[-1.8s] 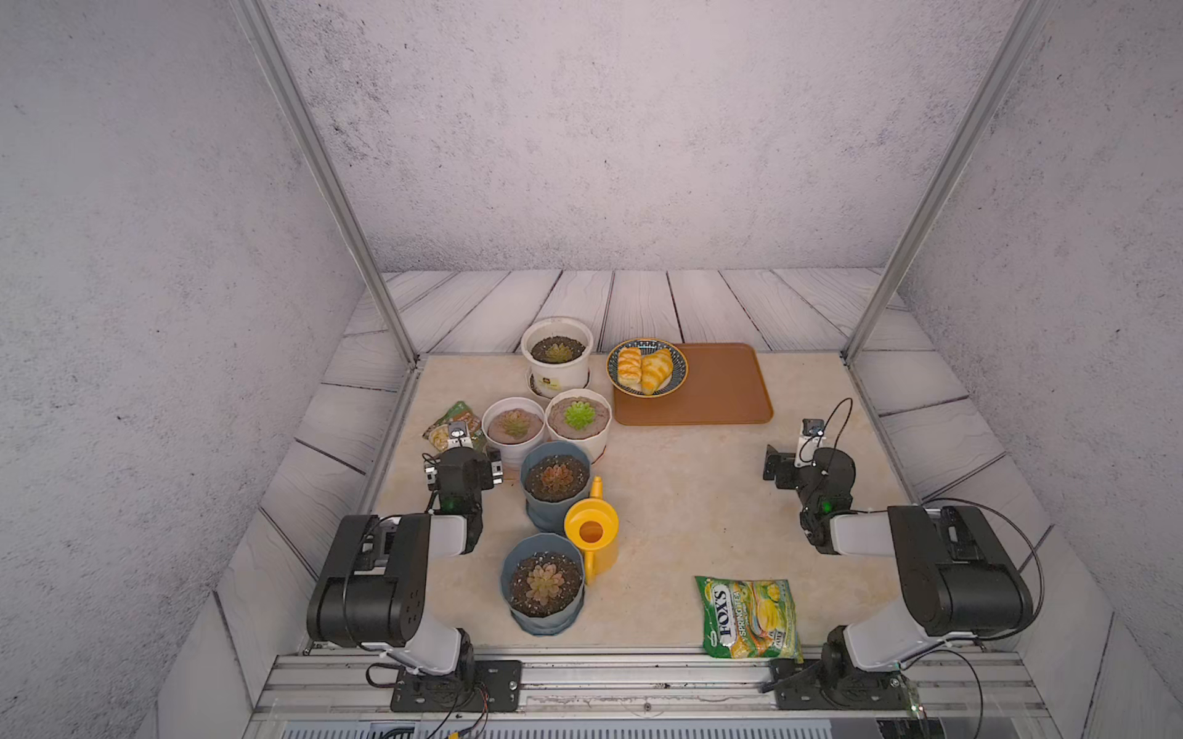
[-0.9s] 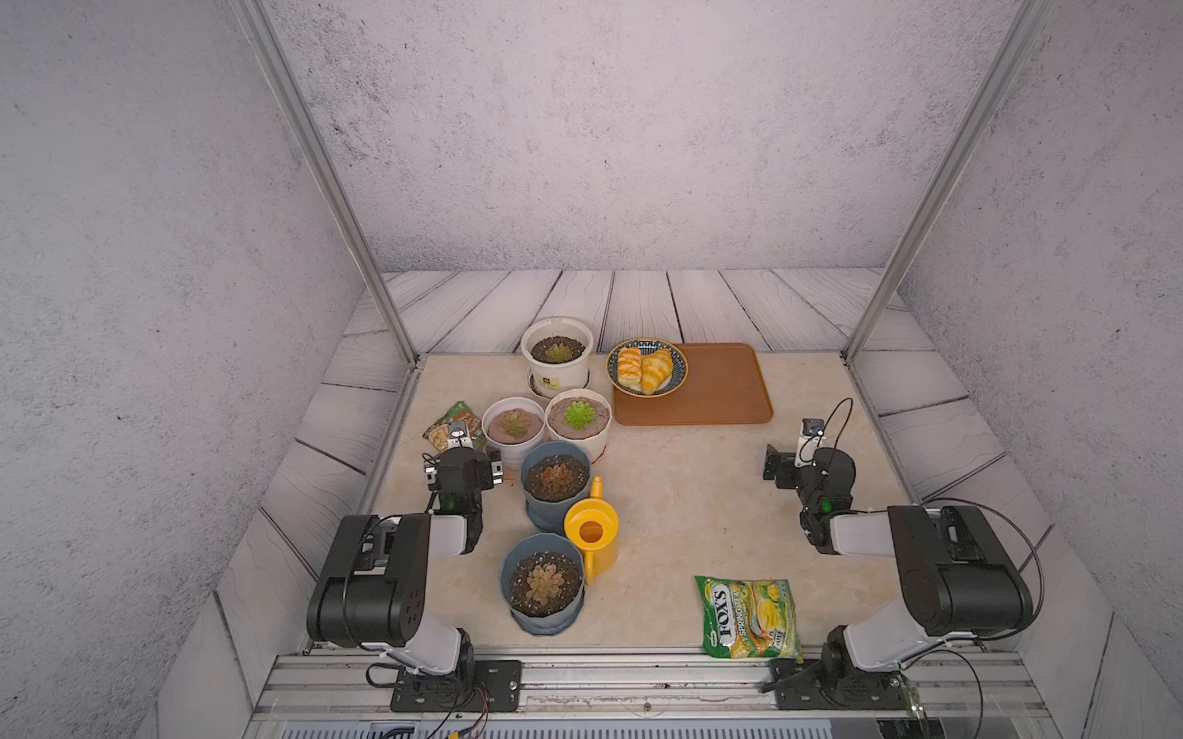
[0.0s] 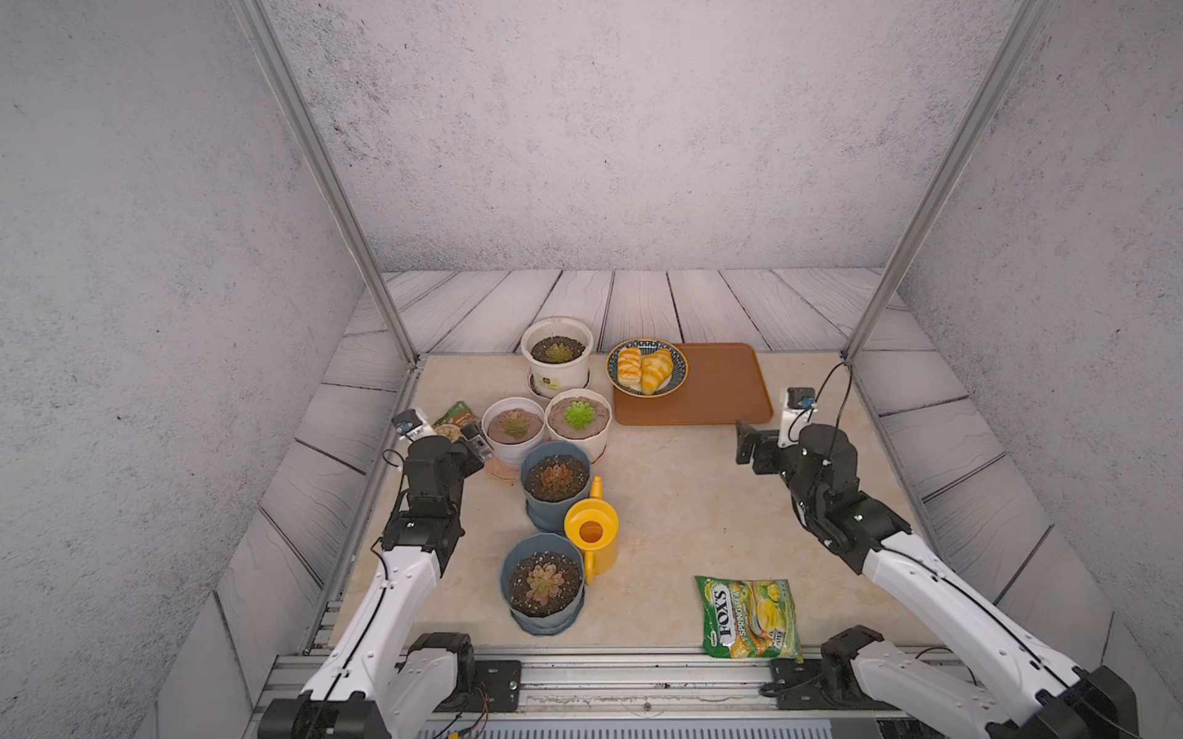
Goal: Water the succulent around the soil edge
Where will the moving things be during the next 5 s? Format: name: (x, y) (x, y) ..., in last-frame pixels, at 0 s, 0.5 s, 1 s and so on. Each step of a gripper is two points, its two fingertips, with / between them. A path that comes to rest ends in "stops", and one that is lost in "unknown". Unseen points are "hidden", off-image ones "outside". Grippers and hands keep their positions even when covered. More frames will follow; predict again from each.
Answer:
white pot with bright green succulent: (579, 425) (579, 425) (579, 425) (579, 425) (582, 423) (605, 430) (641, 440) (685, 444) (704, 443) stops
robot's left gripper: (434, 447)/(475, 423) (519, 395)/(539, 387) (540, 412)/(555, 410) (550, 394)/(565, 395) (556, 403)/(560, 403) (569, 408)/(572, 409) (612, 420)/(615, 420) (664, 426)/(667, 427) (663, 408)/(680, 412) (536, 361)/(560, 361) (518, 345)/(540, 343)
robot's right gripper: (739, 423)/(791, 422) (700, 488)/(742, 469) (689, 489)/(728, 468) (684, 493)/(723, 472) (682, 493)/(720, 472) (682, 494)/(720, 473) (720, 471)/(769, 465) (734, 471)/(784, 469) (713, 480)/(760, 471) (687, 492)/(725, 472) (683, 493)/(721, 472)

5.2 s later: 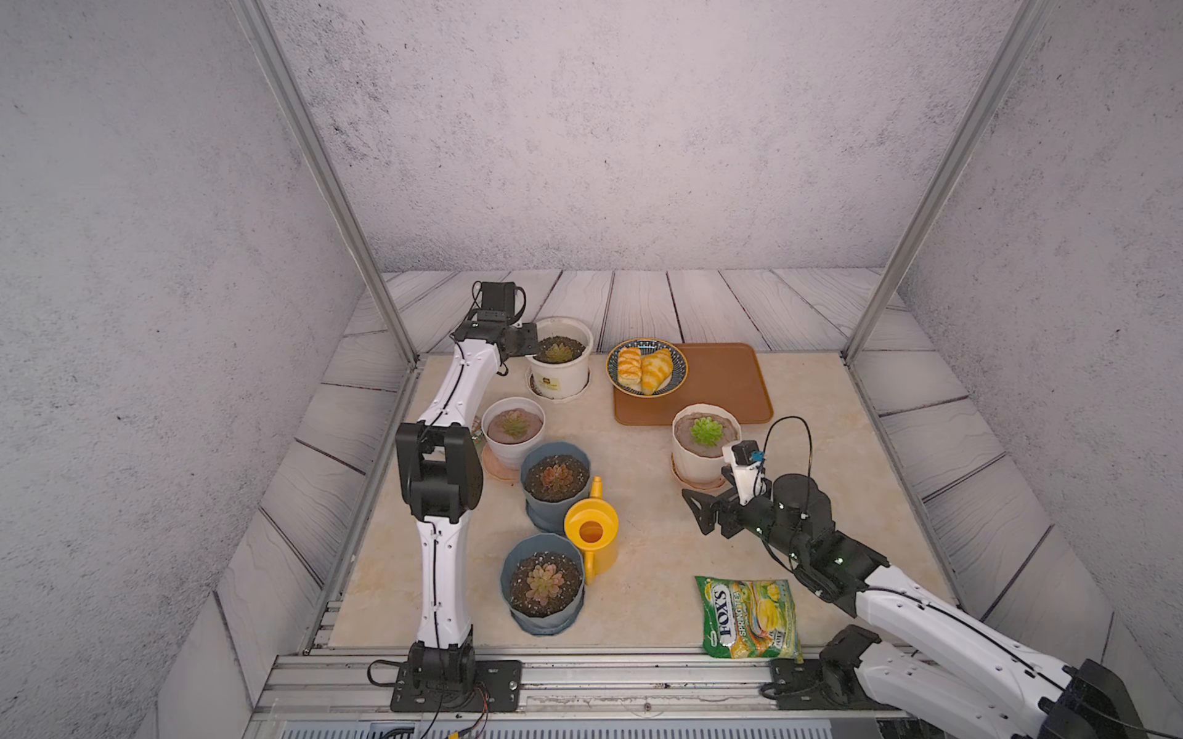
large white pot with dark soil: (558, 358) (558, 359) (555, 363) (555, 374) (577, 405) (598, 433) (623, 448) stops
small white pot with olive succulent: (514, 434) (514, 434) (514, 434) (514, 434) (514, 434) (514, 434) (514, 434) (514, 434) (514, 434) (516, 429) (549, 430)
robot's left gripper: (515, 340)/(536, 339) (521, 351)/(540, 347) (521, 353)/(527, 351) (521, 363)/(526, 361) (546, 393)/(553, 392) (561, 422)/(568, 421) (586, 431)/(592, 431) (575, 421)/(593, 421) (475, 405)/(491, 400) (483, 419)/(486, 419) (518, 425)/(521, 424)

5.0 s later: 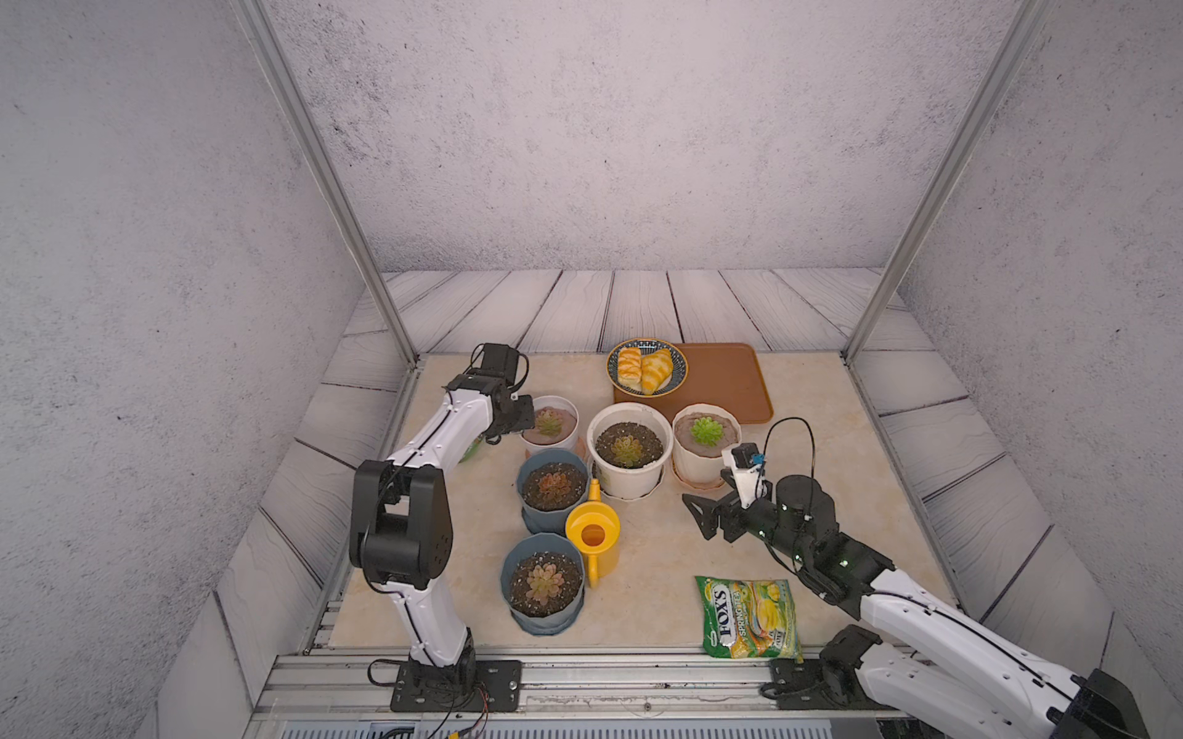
blue pot with pale rosette succulent: (543, 584) (543, 584) (543, 584) (543, 584) (543, 584) (543, 584) (540, 584) (538, 586) (542, 582) (569, 571) (622, 549)
yellow watering can: (593, 532) (597, 536) (597, 536) (597, 536) (597, 536) (597, 536) (599, 537) (599, 538) (599, 538) (628, 532) (683, 531)
robot's left gripper: (518, 425)/(521, 424) (527, 434)/(532, 434) (529, 446)/(542, 445) (518, 441)/(534, 440) (485, 474)/(518, 474) (459, 495)/(500, 497) (457, 496)/(498, 498) (450, 500)/(491, 501) stops
robot's right gripper: (683, 498)/(721, 474) (684, 497)/(721, 474) (683, 493)/(720, 471) (680, 493)/(717, 472) (636, 489)/(666, 469) (572, 551)/(589, 531) (560, 563)/(570, 547) (556, 547)/(560, 540) (559, 538)/(560, 535) (594, 529)/(596, 526) (649, 516)/(652, 514)

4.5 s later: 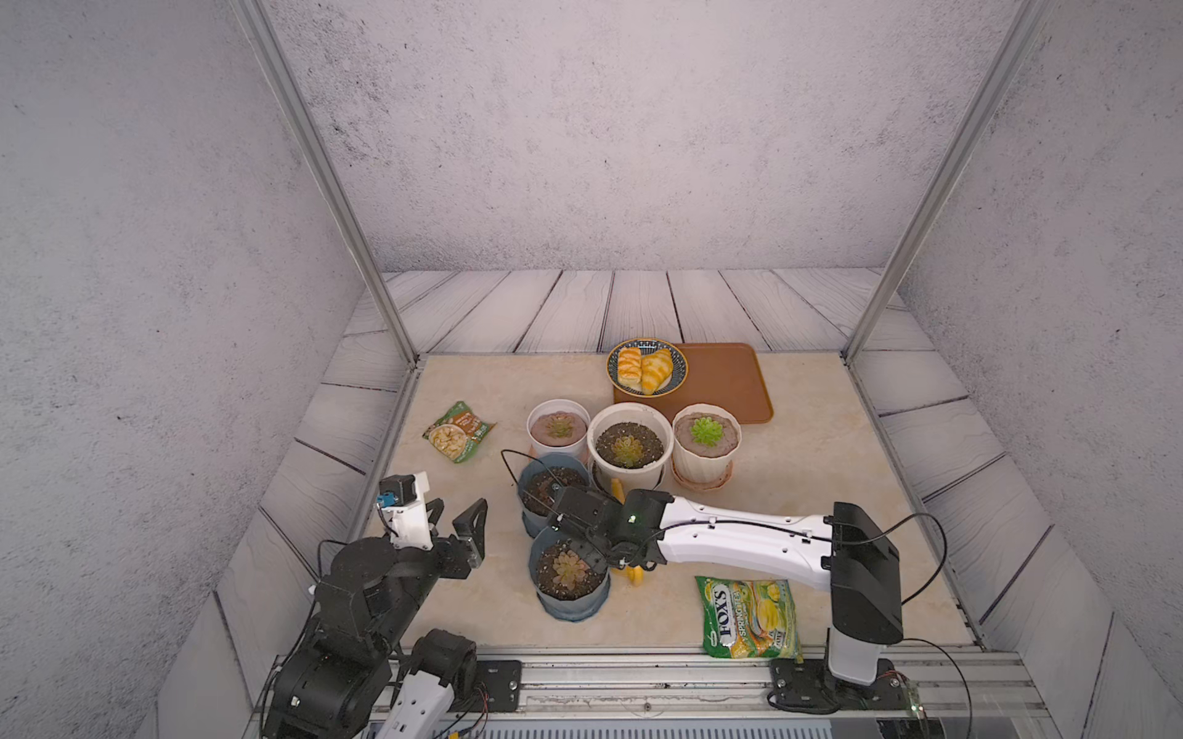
blue pot with reddish succulent: (555, 499) (555, 499) (555, 499) (555, 499) (555, 499) (557, 499) (565, 499) (575, 504) stops
blue pot with pale rosette succulent: (569, 571) (622, 549) (675, 527) stops
yellow watering can: (628, 532) (683, 531) (737, 530) (745, 526) stops
robot's left gripper: (444, 502)/(486, 502) (444, 502)/(486, 502) (446, 501)/(489, 502) (456, 501)/(501, 502) (500, 496)/(530, 489) (509, 484)/(528, 479) (529, 490)/(539, 489) (541, 496)/(551, 495) (538, 496)/(565, 494) (492, 483)/(542, 499) (487, 501)/(538, 518)
robot's right gripper: (594, 529)/(596, 526) (649, 516)/(652, 514) (711, 499)/(714, 498) (711, 493)/(720, 489) (685, 498)/(714, 483) (689, 504)/(732, 476) (694, 496)/(739, 471) (729, 495)/(782, 489) (759, 531)/(802, 535) (746, 545)/(780, 543) (744, 542)/(774, 540)

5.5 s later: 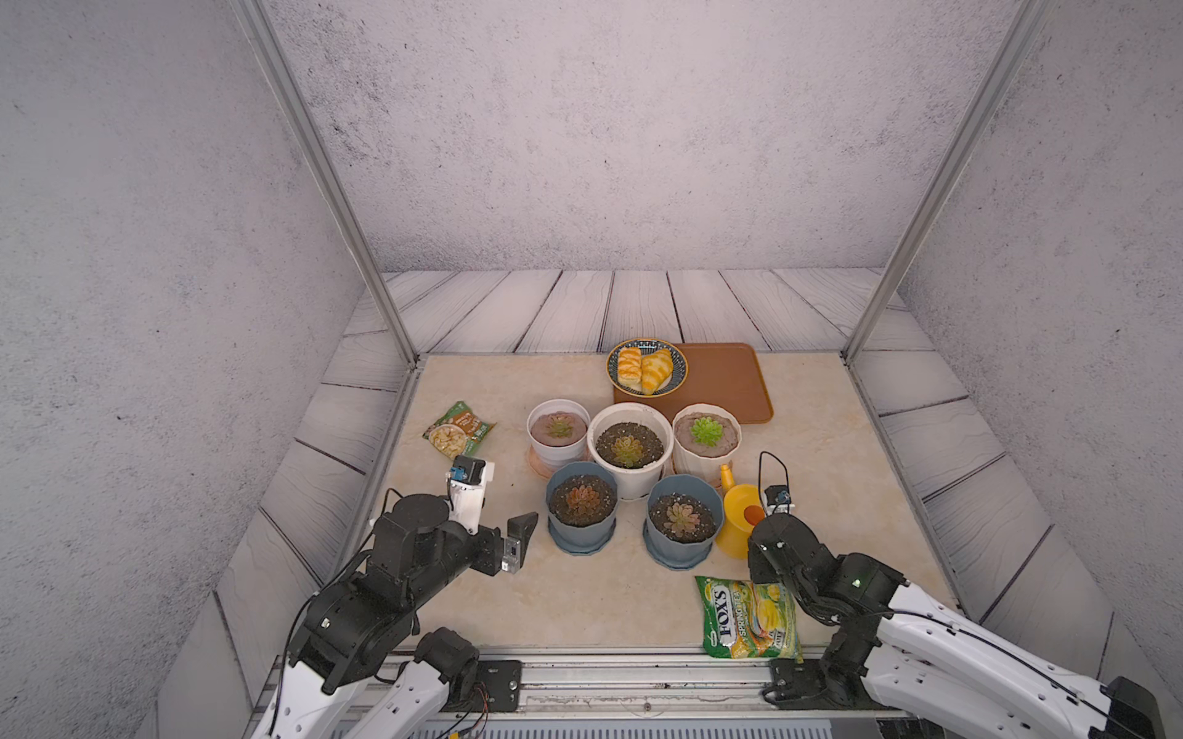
yellow watering can: (747, 517) (760, 514) (787, 481) (787, 441) (754, 446) (733, 452) (733, 450) (732, 447) (705, 444) (623, 452) (539, 481)
robot's left gripper: (486, 500)/(537, 517) (486, 500)/(537, 517) (503, 494)/(551, 506) (611, 455)/(651, 495) (700, 461)/(727, 513) (712, 458)/(733, 494) (719, 456)/(734, 476) (730, 465)/(736, 473) (708, 463)/(715, 471) (603, 475)/(612, 484) (502, 508)/(510, 513)
robot's right gripper: (750, 542)/(770, 541) (766, 543)/(772, 543) (795, 517)/(804, 518) (794, 457)/(804, 460) (764, 460)/(772, 466) (746, 468)/(753, 475) (741, 464)/(747, 472) (739, 461)/(746, 469) (716, 453)/(744, 466) (755, 449)/(799, 432) (693, 493)/(733, 462)

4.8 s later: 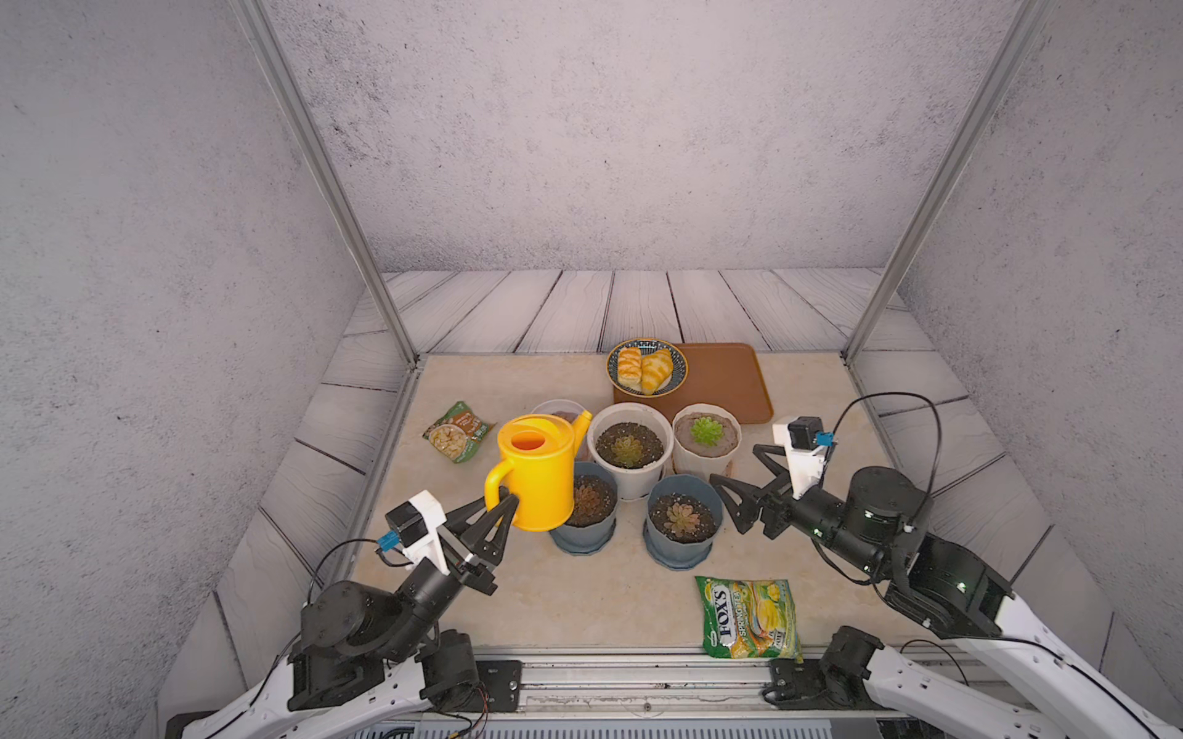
yellow watering can: (538, 467) (541, 502) (568, 504) (588, 509) (586, 520) (562, 525) (549, 517) (552, 494) (569, 480) (593, 479) (605, 485)
robot's left gripper: (510, 491)/(517, 498) (517, 513)/(526, 518) (548, 505)/(557, 510) (578, 499)/(587, 504) (574, 514)/(583, 520) (545, 521)/(554, 527) (530, 511)/(539, 517) (542, 495)/(551, 501) (569, 480)/(577, 486) (593, 476)/(601, 482) (600, 483)/(608, 490)
robot's right gripper: (710, 477)/(752, 450) (683, 512)/(721, 482) (691, 515)/(729, 486) (693, 513)/(731, 485) (695, 513)/(733, 484) (696, 511)/(735, 484) (697, 510)/(736, 483) (698, 511)/(738, 484) (701, 511)/(741, 485) stops

